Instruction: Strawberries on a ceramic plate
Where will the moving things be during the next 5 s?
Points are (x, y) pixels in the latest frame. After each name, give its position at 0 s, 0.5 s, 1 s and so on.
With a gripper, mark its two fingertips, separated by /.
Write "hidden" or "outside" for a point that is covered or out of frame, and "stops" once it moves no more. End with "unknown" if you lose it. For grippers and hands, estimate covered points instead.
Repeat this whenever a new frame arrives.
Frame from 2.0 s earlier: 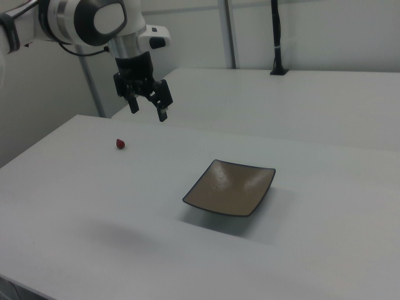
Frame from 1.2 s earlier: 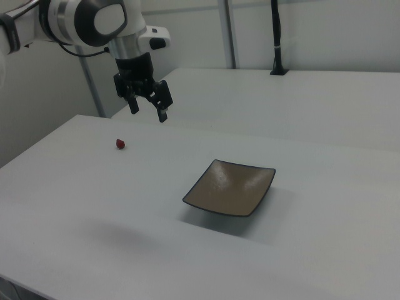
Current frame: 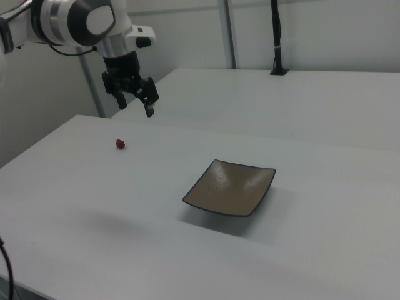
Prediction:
gripper: (150, 115)/(126, 108) (138, 109)/(115, 102) (138, 111)/(115, 105) (127, 110)/(105, 104) (121, 119)/(100, 112) (125, 130)/(106, 124) (128, 136)/(109, 132) (131, 141)/(111, 139) (130, 144)/(110, 143) (129, 144)/(113, 144) (129, 143)/(115, 144)

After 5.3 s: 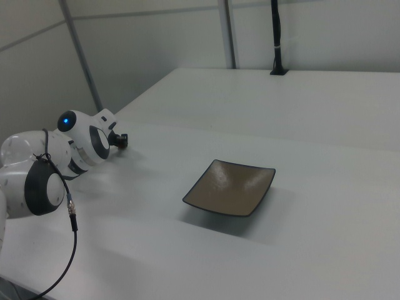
red strawberry: (121, 144) (127, 125) (134, 105) (148, 91) (167, 81) (196, 93) (213, 117) (221, 146) (228, 174) (228, 183) (229, 189)
gripper: (126, 143)/(118, 144) (125, 140)/(119, 141) (134, 107)/(127, 107) (154, 86)/(147, 86) (173, 80)/(165, 79) (202, 92)/(194, 91) (226, 119)/(218, 117) (234, 151)/(224, 149) (233, 176)/(223, 174) (232, 189)/(222, 188) (234, 187)/(223, 186)

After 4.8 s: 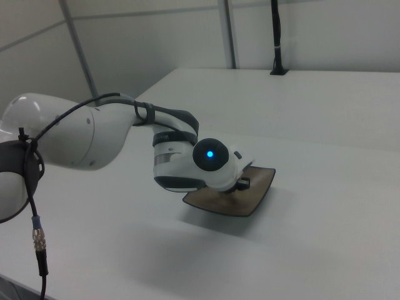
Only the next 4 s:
gripper: (233, 189)/(222, 188) (234, 187)/(223, 186) (240, 187)/(221, 186) (246, 181)/(217, 179) (248, 134)/(217, 134) (248, 101)/(212, 101) (191, 101)/(155, 92) (147, 103)/(116, 97) (159, 116)/(132, 109)

